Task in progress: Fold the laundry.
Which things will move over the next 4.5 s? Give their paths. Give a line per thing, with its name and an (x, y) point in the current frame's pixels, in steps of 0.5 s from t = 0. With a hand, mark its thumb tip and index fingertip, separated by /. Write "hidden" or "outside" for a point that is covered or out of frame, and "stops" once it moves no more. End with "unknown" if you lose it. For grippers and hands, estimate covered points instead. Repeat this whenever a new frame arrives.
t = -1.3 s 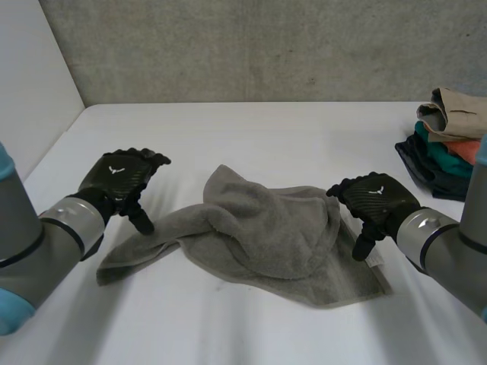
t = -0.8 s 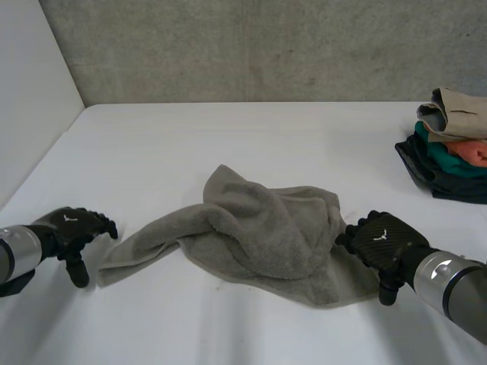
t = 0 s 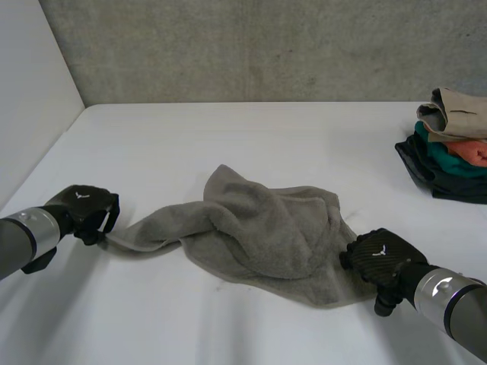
grey towel: (260, 236) (257, 233) (254, 230) (274, 217) (305, 204) (309, 213) (308, 214) (300, 191) (294, 179) (294, 181)
left black-gloved robot hand: (98, 239)/(106, 231) (98, 234)/(106, 227) (99, 229)/(106, 222) (80, 136)/(86, 129) (82, 68)/(92, 46) (214, 236)/(248, 194) (277, 263)/(304, 240) (227, 193)/(239, 179) (184, 179)/(203, 149) (183, 190)/(198, 161)
right black-gloved robot hand: (380, 311)/(345, 265) (381, 276)/(355, 243) (382, 241)/(366, 222) (407, 154)/(398, 140) (428, 79)/(422, 65) (405, 156)/(396, 140) (403, 179)/(393, 160) (393, 198)/(381, 181) (385, 214)/(373, 196) (382, 219)/(370, 200)

